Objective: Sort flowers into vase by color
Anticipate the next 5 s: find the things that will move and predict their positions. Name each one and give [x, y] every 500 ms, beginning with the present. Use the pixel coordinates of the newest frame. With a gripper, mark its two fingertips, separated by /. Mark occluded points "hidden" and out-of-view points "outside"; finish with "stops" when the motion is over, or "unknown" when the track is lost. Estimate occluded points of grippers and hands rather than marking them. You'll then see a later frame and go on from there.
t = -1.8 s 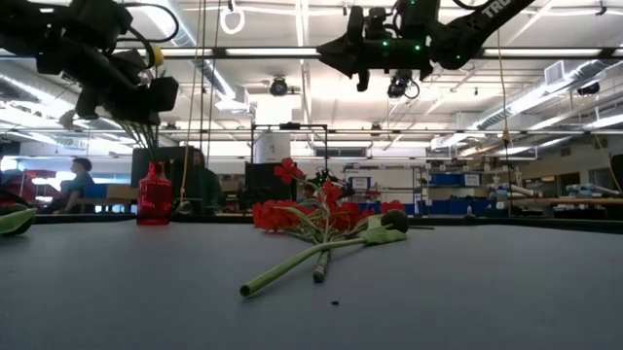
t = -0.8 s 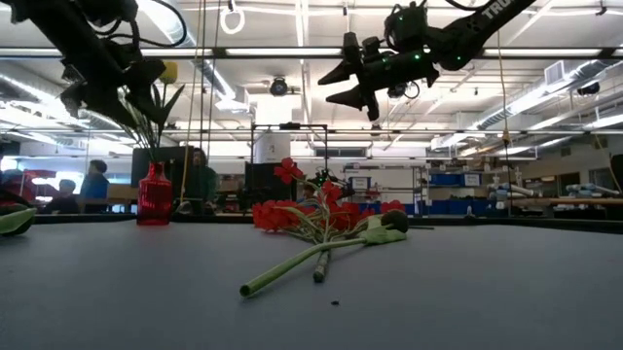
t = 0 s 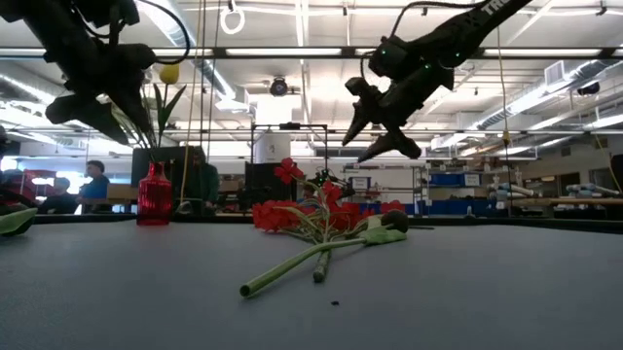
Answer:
robot's left gripper: [127, 144]/[146, 131] [147, 138]/[163, 121] [160, 97]/[171, 74] [127, 48]/[108, 7] [129, 63]/[110, 25] [126, 69]/[114, 31] [81, 82]/[72, 49] [80, 105]/[69, 75] [94, 109]/[87, 86] [145, 72]/[140, 36] [148, 73]/[135, 45]
robot's right gripper: [341, 143]/[356, 160] [354, 151]/[372, 169] [358, 148]/[375, 167] [326, 127]/[352, 151] [364, 137]/[403, 159] [418, 150]/[466, 167] [368, 151]/[402, 169] [374, 204]/[403, 215] [293, 150]/[313, 170] [402, 130]/[433, 145] outside

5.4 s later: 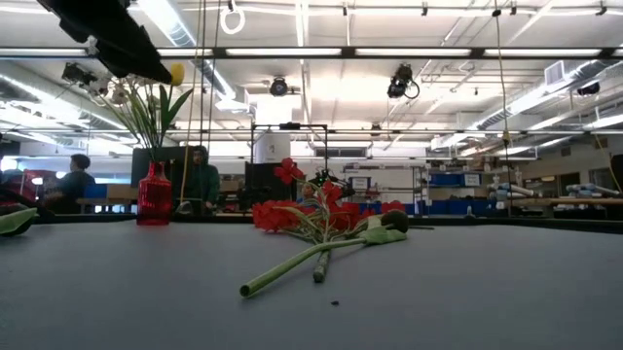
white flower bunch: hidden hidden hidden [549, 188] [449, 109] [349, 30] [315, 9] [308, 8] [303, 10] [298, 13] [280, 18]
dark tulip: [341, 244] [341, 244] [340, 244] [336, 241] [326, 228] [315, 215] stops
red flower bunch: [315, 219] [315, 219] [315, 219] [313, 219] [308, 223] [302, 226] stops
robot's left gripper: [170, 81]/[157, 61] [176, 114]/[167, 100] [183, 115]/[177, 104] [194, 105]/[183, 96] [224, 51]/[205, 37] [243, 18]/outside [281, 11]/outside [301, 21]/[296, 12] [303, 16]/[300, 11] [298, 32]/[298, 32] [264, 45]/[264, 45]
robot's right gripper: outside outside outside outside [357, 7]/[362, 11] outside outside outside outside outside [293, 19]/[294, 36]

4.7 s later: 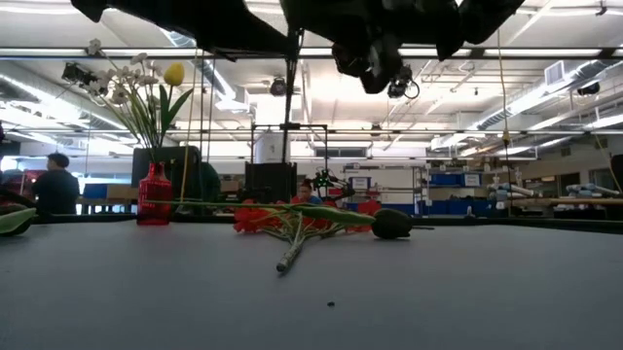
white flower bunch: [296, 15] [269, 19] [251, 16] [263, 7] [269, 3] [244, 13] [218, 51] [193, 89] [210, 89] [226, 52] [252, 12]
robot's left gripper: [292, 42]/[292, 42] [244, 47]/[244, 47] [224, 49]/[224, 49] [258, 49]/[258, 49] [263, 25]/[263, 25] [233, 43]/[233, 43] [205, 91]/[205, 91] [182, 103]/[182, 103] [200, 101]/[200, 101] [216, 69]/[216, 69] [247, 35]/[247, 35]
robot's right gripper: [285, 10]/[290, 24] [310, 24]/[312, 40] [321, 35]/[322, 48] [328, 50]/[330, 62] [328, 53]/[329, 65] [328, 61]/[330, 72] [331, 74]/[335, 85] [332, 83]/[336, 93] [334, 84]/[337, 94] [334, 84]/[337, 94] [334, 79]/[337, 89]

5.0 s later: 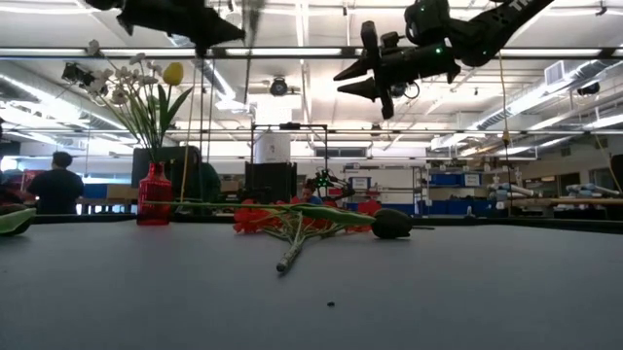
white flower bunch: [252, 12] [268, 56] [229, 55] [211, 58] [208, 72] [205, 71] [204, 76] [200, 83] [199, 96] [194, 102] [194, 106]
yellow tulip: [164, 121] [164, 121] [148, 121] [141, 122] stops
white flower bunch: [134, 111] [134, 111] [138, 118] [143, 125] [144, 125] stops
robot's left gripper: [247, 35]/[247, 35] [243, 73]/[243, 73] [200, 69]/[200, 69] [188, 77]/[188, 77] [187, 88]/[187, 88] [182, 90]/[182, 90] [184, 92]/[184, 92] [181, 100]/[181, 100] [176, 116]/[176, 116] [169, 121]/[172, 121] [174, 123]/[183, 120]
robot's right gripper: [334, 79]/[337, 89] [342, 79]/[345, 89] [346, 83]/[349, 91] [347, 84]/[349, 91] [347, 83]/[349, 91] [347, 83]/[349, 90] [346, 82]/[348, 90] [345, 81]/[347, 89] [345, 82]/[347, 90] [344, 84]/[346, 92] [342, 93]/[344, 101]

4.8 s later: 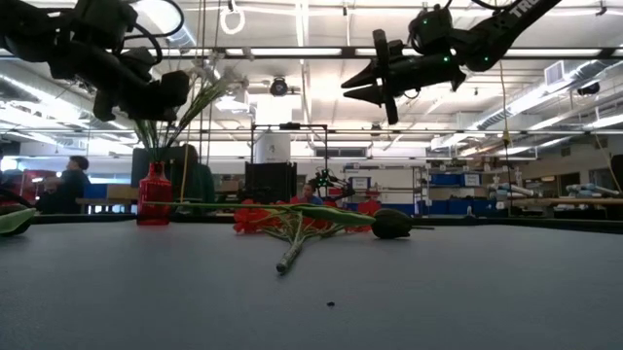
white flower bunch: [194, 106] [194, 107] [194, 107] [194, 107] [194, 107] [194, 107] [194, 107] [192, 108] [188, 108] [183, 109] [178, 110]
robot's left gripper: [172, 119]/[177, 118] [169, 129]/[188, 122] [155, 118]/[174, 113] [125, 107]/[147, 101] [105, 113]/[130, 106] [139, 123]/[159, 112] [195, 123]/[198, 122] [221, 165]/[221, 165] [223, 168]/[223, 168] [196, 148]/[196, 148] [183, 138]/[184, 138]
robot's right gripper: [341, 86]/[343, 94] [341, 95]/[344, 105] [339, 94]/[342, 104] [339, 97]/[342, 107] [337, 106]/[341, 115] [296, 115]/[300, 124] [300, 100]/[303, 109] [316, 85]/[320, 91] [324, 92]/[326, 96] [331, 101]/[333, 103] [334, 103]/[336, 105]

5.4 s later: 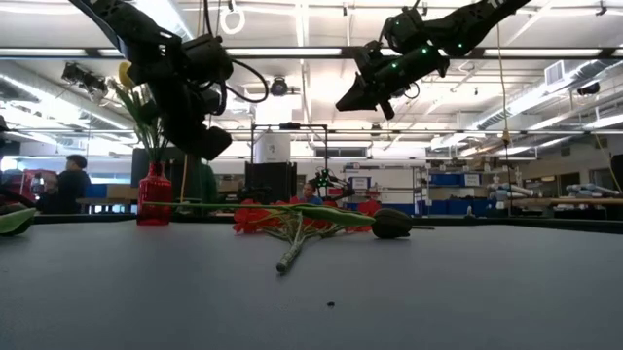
robot's left gripper: [195, 156]/[199, 158] [212, 157]/[222, 160] [222, 125]/[232, 124] [224, 106]/[232, 103] [232, 90]/[239, 84] [220, 70]/[226, 61] [184, 65]/[187, 54] [165, 95]/[166, 83] [165, 97]/[167, 84] [162, 93]/[165, 78] [167, 98]/[172, 84]
robot's right gripper: [336, 106]/[337, 108] [335, 105]/[336, 107] [326, 102]/[327, 105] [314, 92]/[315, 95] [311, 92]/[312, 96] [322, 119]/[326, 126] [345, 147]/[357, 156] [350, 162]/[362, 170] [344, 203]/[353, 205] [342, 229]/[348, 228] [354, 224]/[354, 224]

